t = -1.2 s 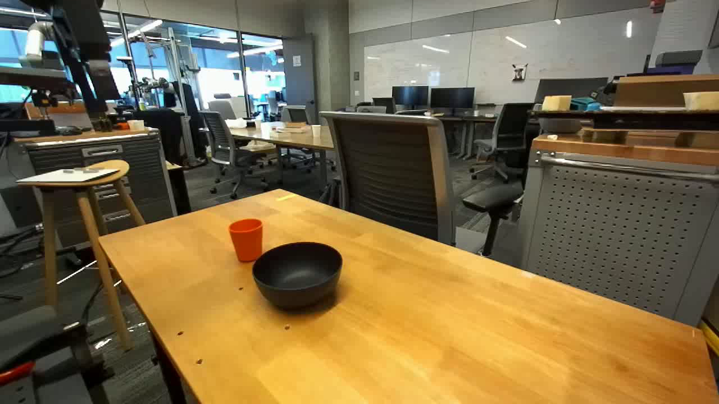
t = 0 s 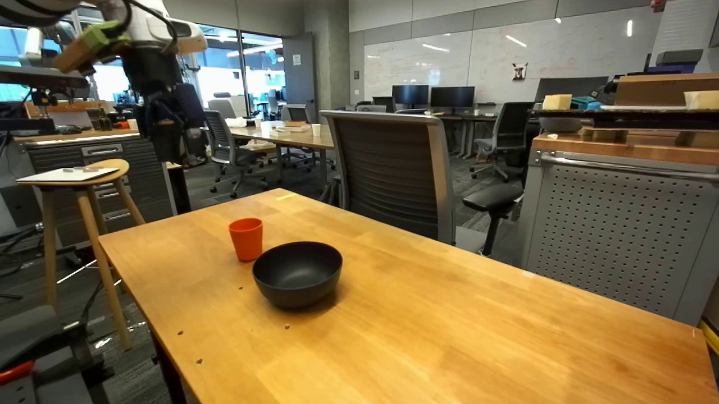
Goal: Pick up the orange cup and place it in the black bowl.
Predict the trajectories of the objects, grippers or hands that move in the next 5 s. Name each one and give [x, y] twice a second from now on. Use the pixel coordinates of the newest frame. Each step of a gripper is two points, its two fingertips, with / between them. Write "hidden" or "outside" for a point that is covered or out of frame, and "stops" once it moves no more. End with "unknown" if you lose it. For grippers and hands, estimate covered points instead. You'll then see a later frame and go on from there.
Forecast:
orange cup: [246, 240] [246, 240] [246, 239] [247, 236] [247, 234] [254, 224] [263, 211] [286, 236] [297, 257] [299, 262] [300, 264]
gripper: [195, 153]/[167, 161] [257, 192]/[228, 197] [283, 224]/[256, 223] [274, 239]/[257, 235] [262, 240]/[259, 239] [258, 220]/[257, 220] [270, 212]/[270, 212] [292, 238]/[292, 238] [306, 263]/[305, 262] [303, 271]/[298, 266] [294, 226]/[281, 221]

